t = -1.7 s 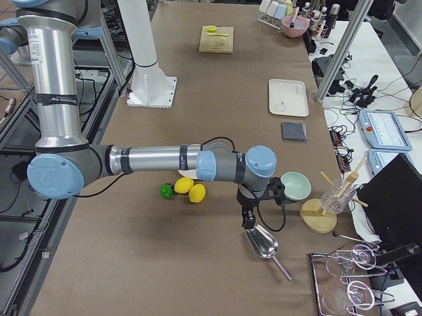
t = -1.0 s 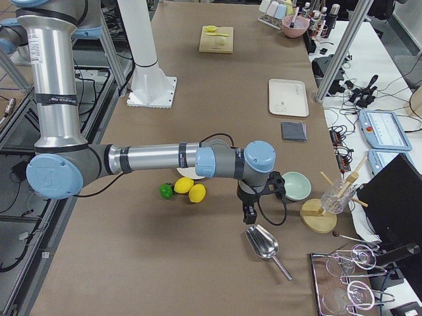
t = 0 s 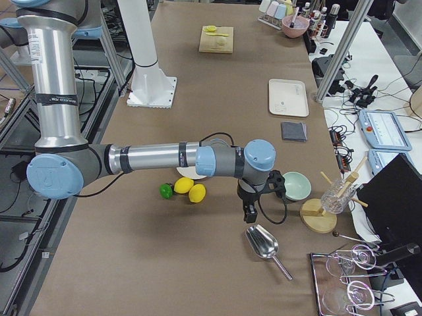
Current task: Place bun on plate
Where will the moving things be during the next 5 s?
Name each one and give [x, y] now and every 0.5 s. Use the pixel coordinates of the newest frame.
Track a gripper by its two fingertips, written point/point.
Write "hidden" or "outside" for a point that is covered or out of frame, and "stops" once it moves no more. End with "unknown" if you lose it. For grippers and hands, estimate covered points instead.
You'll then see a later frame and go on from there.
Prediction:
round cream plate: [196, 161] [196, 161] [196, 161] [196, 161] [196, 161] [196, 161] [196, 161] [196, 160] [200, 153] [209, 135] [218, 116]
robot's left gripper: outside/[239, 3] outside/[239, 2] outside/[238, 3] [242, 0]/[239, 4] [242, 2]/[238, 5] [242, 2]/[239, 5] [242, 4]/[239, 7] [242, 4]/[239, 7] [242, 4]/[239, 8] [242, 5]/[238, 9] [241, 8]/[238, 12]
robot's right gripper: [242, 197]/[247, 219] [241, 197]/[246, 220] [237, 188]/[242, 210] [232, 173]/[238, 193] [223, 169]/[230, 186] [216, 167]/[221, 181] [208, 170]/[212, 181] [204, 172]/[208, 181] [204, 176]/[205, 176] [213, 161]/[213, 162] [223, 124]/[223, 124]

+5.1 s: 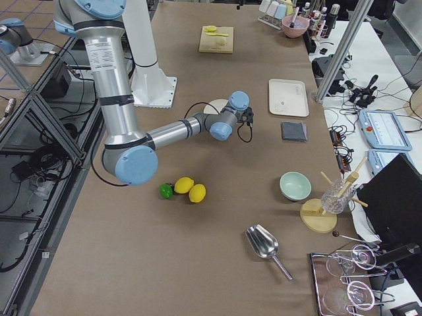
round cream plate: [220, 112] [222, 103] [224, 93] [225, 88] stops
small pale bun: [221, 41] [221, 41] [221, 41] [221, 41] [222, 44] [224, 53] [226, 61] [228, 70] [227, 80] [227, 90] [227, 91]
robot's left gripper: [241, 9]/[238, 13] [239, 16]/[237, 20] [232, 27]/[231, 32] [224, 35]/[222, 41] [222, 39]/[221, 44] [223, 41]/[223, 42] [229, 50]/[229, 50] [228, 74]/[228, 75] [227, 89]/[227, 90] stops
robot's right gripper: [223, 118]/[223, 119] [222, 104]/[222, 104] [224, 101]/[224, 102] [230, 90]/[228, 99] [231, 84]/[229, 97] [232, 83]/[230, 96] [241, 97]/[239, 112] [239, 133]/[240, 150] [233, 152]/[235, 171] stops

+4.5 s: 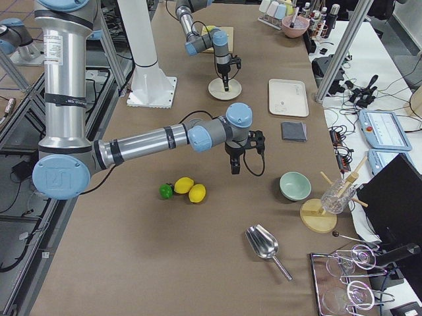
robot's left gripper: [226, 91]/[226, 92] [226, 88]/[226, 93] [226, 86]/[226, 93] [227, 84]/[227, 90] [233, 68]/[234, 74] [246, 39]/[244, 45] [252, 5]/[247, 10] outside stops
robot's right gripper: [232, 153]/[234, 172] [232, 153]/[234, 172] [232, 153]/[234, 172] [232, 153]/[234, 172] [234, 152]/[236, 171] [238, 162]/[242, 181] [239, 170]/[243, 190] [237, 177]/[242, 198] [237, 185]/[242, 207] [239, 187]/[243, 209] [242, 188]/[246, 210]

